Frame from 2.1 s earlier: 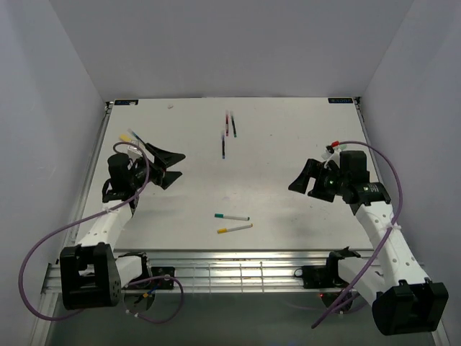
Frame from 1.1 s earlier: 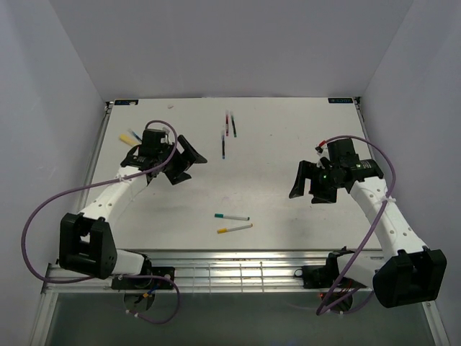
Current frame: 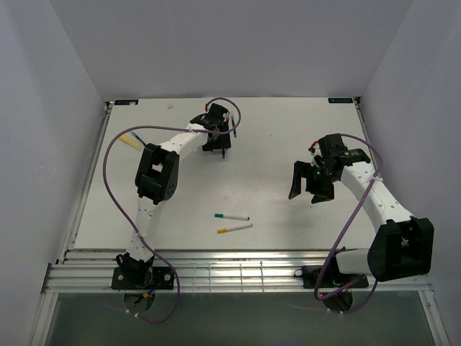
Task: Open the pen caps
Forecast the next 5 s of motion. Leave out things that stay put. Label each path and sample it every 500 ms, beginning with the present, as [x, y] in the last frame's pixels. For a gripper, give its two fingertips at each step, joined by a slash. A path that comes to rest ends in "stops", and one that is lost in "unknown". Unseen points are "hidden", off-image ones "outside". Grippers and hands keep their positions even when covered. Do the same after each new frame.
blue pen: [223, 146] [219, 146] [221, 154] [225, 164] [229, 172] [230, 176] [231, 178] [231, 180] [229, 177] [228, 175] [225, 167]
clear pen cap: hidden hidden hidden [232, 155] [234, 159] [234, 163] [233, 164] [233, 165] [232, 163] [231, 161] [225, 152]
robot's left gripper: [212, 150]/[226, 148] [214, 149]/[221, 149] [215, 152]/[215, 152] [221, 166]/[221, 166] [229, 177]/[229, 177] [231, 176]/[231, 176] [229, 178]/[234, 176] [231, 181]/[233, 180] [231, 183]/[235, 182] [234, 182]/[234, 182] [233, 171]/[234, 171]
robot's right gripper: [290, 197]/[311, 201] [290, 200]/[311, 204] [286, 200]/[307, 204] [263, 171]/[281, 179] [239, 154]/[249, 162] [230, 157]/[237, 163] [231, 160]/[232, 161] [231, 163]/[231, 164] [230, 160]/[230, 161] [230, 158]/[230, 159] [220, 147]/[221, 147]

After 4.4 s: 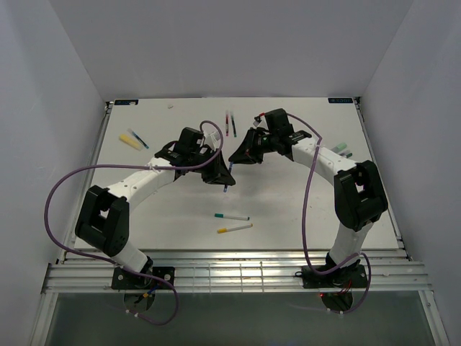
blue pen: [228, 177] [225, 168] [222, 160] [213, 197] [194, 190] [187, 192] [192, 190] stops
clear pen cap: [231, 162] [226, 154] [221, 145] [230, 127] [218, 146] [204, 159] [198, 161] [200, 165] stops
robot's left gripper: [234, 183]/[234, 183] [233, 172]/[234, 172] [226, 166]/[227, 165] [219, 203]/[219, 203] [200, 195]/[201, 195] [190, 197]/[192, 197] [195, 194]/[196, 194] [193, 194]/[195, 194] [192, 194]/[198, 193] [191, 194]/[200, 192] [187, 192]/[197, 190]
robot's right gripper: [230, 160]/[231, 160] [219, 147]/[220, 148] [221, 141]/[222, 141] [229, 128]/[230, 129] [218, 145]/[219, 145] [204, 158]/[206, 158] [198, 162]/[199, 162] [199, 165]/[200, 166] [199, 164]/[200, 164] [202, 164]/[203, 165] [201, 165]/[204, 166]

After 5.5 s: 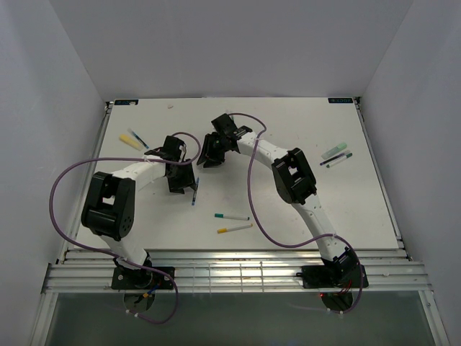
green pen: [233, 125] hidden [233, 125] [233, 125] hidden hidden hidden hidden [237, 127] [241, 144] [233, 155]
clear pen cap: [232, 115] hidden [232, 115] hidden hidden hidden hidden hidden [232, 117] [237, 133] [225, 143]
robot's left gripper: [184, 191]/[195, 188] [186, 168]/[197, 164] [195, 169]/[205, 166] [196, 171]/[207, 168] [196, 168]/[207, 164] [194, 172]/[205, 168] [194, 172]/[205, 168] [194, 173]/[205, 169] [195, 173]/[206, 168] [206, 151]/[217, 144] [214, 152]/[222, 143]
robot's right gripper: [198, 164]/[204, 167] [210, 150]/[222, 155] [241, 121]/[252, 122] [233, 134]/[244, 132] [236, 137]/[246, 135] [231, 138]/[240, 135] [230, 137]/[240, 135] [233, 134]/[238, 133] [238, 134]/[238, 134] [247, 151]/[247, 151] [238, 162]/[239, 163]

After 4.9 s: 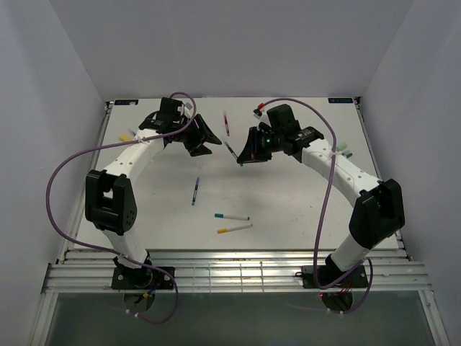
green pen: [233, 154] [230, 158] [227, 159] [226, 163] [224, 164] [225, 168] [236, 184] [246, 193] [250, 185] [257, 193] [260, 197]
clear pen cap: [225, 142] [220, 146] [218, 147] [218, 151] [217, 152] [216, 151] [213, 143] [210, 139] [207, 152] [207, 156] [208, 163]
robot's left gripper: [212, 152]/[221, 143] [217, 151]/[225, 141] [220, 149]/[224, 143] [221, 150]/[222, 148] [219, 151]/[221, 149] [218, 149]/[220, 148] [215, 143]/[216, 141] [213, 138]/[214, 137] [206, 150]/[208, 150] [210, 155]/[212, 155] [207, 165]/[209, 165]
robot's right gripper: [239, 161]/[239, 161] [236, 166]/[237, 167] [232, 166]/[232, 167] [224, 160]/[229, 161] [221, 162]/[225, 163] [217, 166]/[219, 166] [229, 195]/[230, 195] [244, 188]/[245, 188] [248, 190]/[249, 190] [253, 194]/[254, 195] [257, 198]/[258, 198]

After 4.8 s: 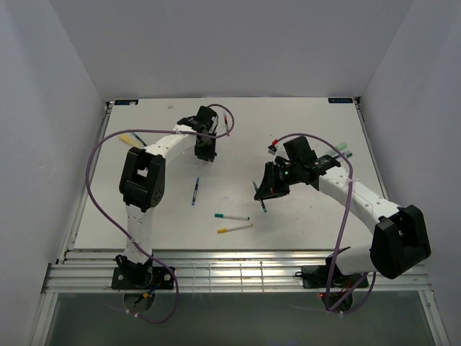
blue pen: [195, 191] [195, 191] [195, 191] [195, 191] [195, 191] [195, 191] [195, 191] [192, 191] [184, 189] [179, 189] [177, 189]
green pen: [259, 197] [261, 198] [261, 200] [262, 201] [258, 196] [233, 194] [208, 195] [199, 194] [198, 193] stops
robot's left gripper: [209, 161]/[211, 161] [206, 167]/[208, 167] [205, 166]/[208, 167] [204, 166]/[208, 166] [205, 164]/[210, 165] [198, 136]/[205, 135] [177, 154]/[183, 152] [177, 160]/[183, 158] [178, 166]/[184, 164] [174, 174]/[181, 172] [172, 178]/[180, 176]
robot's right gripper: [256, 197]/[256, 198] [257, 199]/[258, 199] [258, 201]/[259, 201] [258, 202]/[259, 203] [258, 202]/[258, 203] [228, 192]/[229, 192] [203, 194]/[204, 194] [197, 193]/[198, 193] [198, 193]/[199, 193] [197, 192]/[201, 194] [202, 195]/[209, 196]

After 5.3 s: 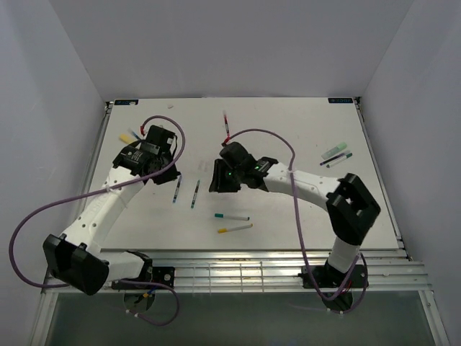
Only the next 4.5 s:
red pen: [226, 123] [226, 123] [226, 123] [226, 123] [226, 123] hidden hidden [228, 121] [224, 124] [218, 154]
robot's left gripper: [173, 177]/[173, 177] [171, 187]/[171, 187] [188, 140]/[195, 137] [214, 131]/[227, 128] [214, 129]/[227, 127] [219, 128]/[229, 128] [224, 129]/[226, 129] [226, 128]/[227, 128] [223, 131]/[224, 131] [214, 165]/[215, 165]
robot's right gripper: [211, 189]/[218, 190] [249, 196]/[255, 196] [258, 188]/[265, 189] [266, 190]/[273, 191] [272, 190]/[280, 191] [278, 198]/[285, 199] [281, 198]/[288, 199] [280, 194]/[287, 195] [263, 162]/[273, 167] [240, 140]/[247, 147]

